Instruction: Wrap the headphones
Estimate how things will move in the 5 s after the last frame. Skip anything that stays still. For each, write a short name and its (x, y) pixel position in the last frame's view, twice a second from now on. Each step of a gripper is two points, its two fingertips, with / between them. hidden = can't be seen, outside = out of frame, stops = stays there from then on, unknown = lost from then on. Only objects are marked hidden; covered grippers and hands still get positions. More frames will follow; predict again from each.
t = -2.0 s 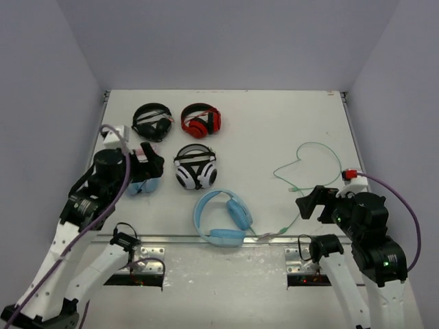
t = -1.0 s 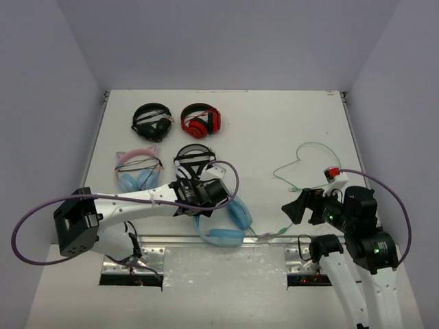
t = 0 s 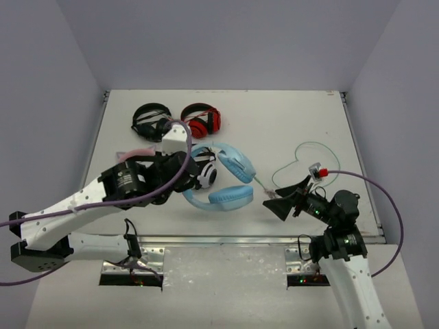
light blue headphones: (219, 177) (206, 139) (200, 129) (211, 155) (221, 172) (224, 178) (221, 175) (215, 167) (219, 170) (226, 178) (226, 180)
green headphone cable: (298, 173) (292, 168) (283, 168) (284, 178) (285, 187) (286, 192) stops
robot's left gripper: (182, 170)/(184, 170) (160, 130)/(161, 130) (154, 121)/(155, 121) (177, 142)/(178, 142) (199, 156)/(200, 157) (205, 164)/(206, 164) (204, 164)/(205, 165) (185, 156)/(186, 157) (188, 157)/(189, 157) (201, 163)/(202, 164) (201, 165)/(202, 165)
robot's right gripper: (264, 202)/(274, 191) (256, 192)/(262, 181) (271, 181)/(271, 181) (274, 163)/(274, 163) (241, 181)/(241, 181) (242, 178)/(244, 174) (241, 182)/(242, 178) (249, 183)/(250, 182) (255, 164)/(255, 164) (239, 160)/(240, 158) (240, 157)/(244, 150)

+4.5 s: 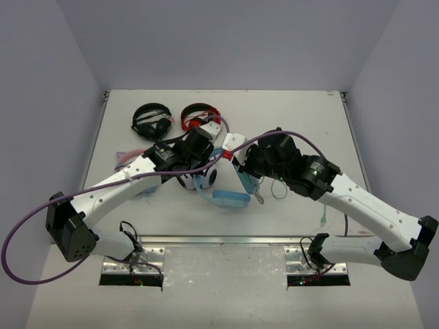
light blue headphones: (226, 178) (226, 180) (226, 181) (228, 182) (230, 182) (231, 180) (237, 177) (237, 176) (227, 179) (222, 152) (219, 143)
green headphone cable: (284, 190) (283, 190) (282, 189) (281, 189) (279, 188) (279, 187) (280, 185) (279, 185) (275, 186) (268, 167) (263, 158)
robot's left gripper: (200, 163)/(201, 164) (201, 164)/(202, 165) (201, 166)/(202, 167) (202, 167)/(203, 168) (204, 168)/(205, 169) (205, 168)/(206, 168) (211, 162)/(212, 162) (211, 162)/(213, 163) (199, 164)/(201, 165) (187, 142)/(189, 142) (183, 139)/(184, 139)
robot's right gripper: (239, 160)/(240, 158) (240, 157)/(243, 151) (244, 155)/(245, 154) (235, 158)/(239, 150) (236, 153)/(241, 144) (238, 151)/(246, 140) (246, 146)/(250, 142) (250, 147)/(257, 140) (277, 133)/(291, 127) (256, 166)/(269, 156) (255, 154)/(258, 152)

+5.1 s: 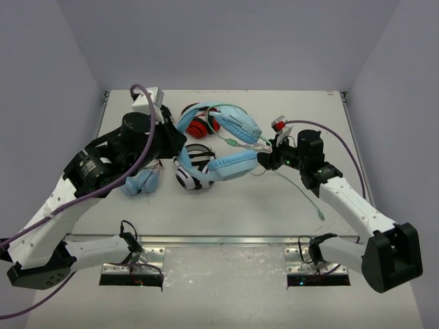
light blue headphones: (219, 142) (212, 111) (199, 78) (202, 79) (202, 117) (218, 155) (234, 178) (236, 181) (228, 178) (241, 171) (238, 141)
green headphone cable: (263, 157) (242, 129) (214, 111) (210, 117) (214, 142) (229, 163) (243, 175) (246, 178) (242, 173) (249, 167) (246, 139)
robot's left gripper: (181, 137)/(183, 137) (180, 116)/(181, 116) (166, 96)/(168, 95) (162, 89)/(164, 88) (152, 109)/(153, 108) (190, 145)/(192, 145) (205, 165)/(206, 165) (207, 168)/(208, 169) (199, 162)/(201, 162) (209, 146)/(211, 147) (200, 120)/(202, 120)
robot's right gripper: (253, 156)/(256, 153) (227, 160)/(229, 158) (203, 179)/(203, 179) (201, 215)/(201, 215) (211, 200)/(211, 200) (237, 158)/(237, 158) (259, 137)/(259, 137) (258, 141)/(258, 141) (254, 146)/(255, 144) (238, 146)/(241, 142) (230, 154)/(232, 152)

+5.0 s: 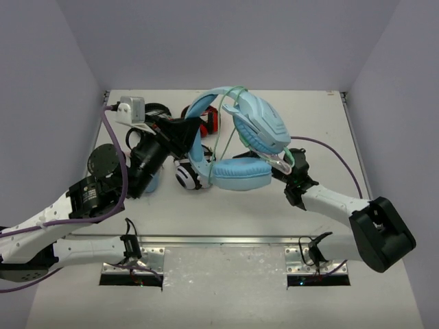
light blue headphones: (237, 139) (217, 109) (207, 101) (198, 115) (206, 146) (220, 175) (226, 188) (232, 189) (238, 168) (240, 178) (253, 181)
green headphone cable: (246, 136) (226, 113) (215, 123) (204, 133) (211, 154) (226, 178) (231, 187) (235, 185) (242, 162) (244, 177) (259, 184)
robot's left gripper: (196, 117)/(198, 117) (176, 106)/(178, 105) (163, 106)/(165, 105) (152, 108)/(154, 107) (176, 152)/(178, 152) (194, 165)/(196, 165) (200, 171)/(202, 172) (212, 169)/(213, 169) (217, 141)/(218, 142) (225, 151)/(227, 152) (251, 154)/(251, 155)
robot's right gripper: (230, 159)/(231, 158) (211, 186)/(212, 185) (195, 214)/(195, 214) (198, 202)/(198, 202) (224, 169)/(224, 169) (238, 147)/(238, 147) (240, 150)/(241, 148) (255, 159)/(260, 151) (273, 160)/(285, 156) (296, 137)/(312, 141) (293, 145)/(308, 146)

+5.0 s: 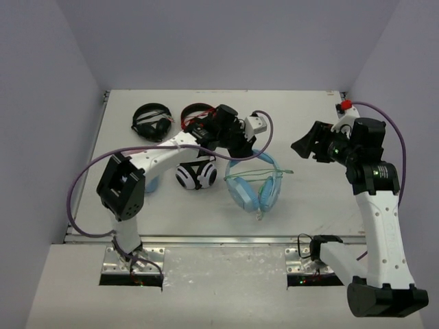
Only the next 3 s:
light blue headphones: (253, 181) (248, 176) (248, 171) stops
green headphone cable: (259, 184) (253, 176) (252, 170) stops
robot's left gripper: (251, 154)/(252, 155) (247, 152)/(248, 153) (246, 150)/(247, 152) (246, 141)/(251, 147) (233, 107)/(252, 117) (120, 149)/(147, 137) (102, 169)/(129, 157)
robot's right gripper: (293, 145)/(308, 146) (287, 164)/(300, 162) (281, 173)/(293, 171) (279, 177)/(290, 175) (280, 177)/(298, 175) (306, 177)/(332, 179) (304, 185)/(331, 184)

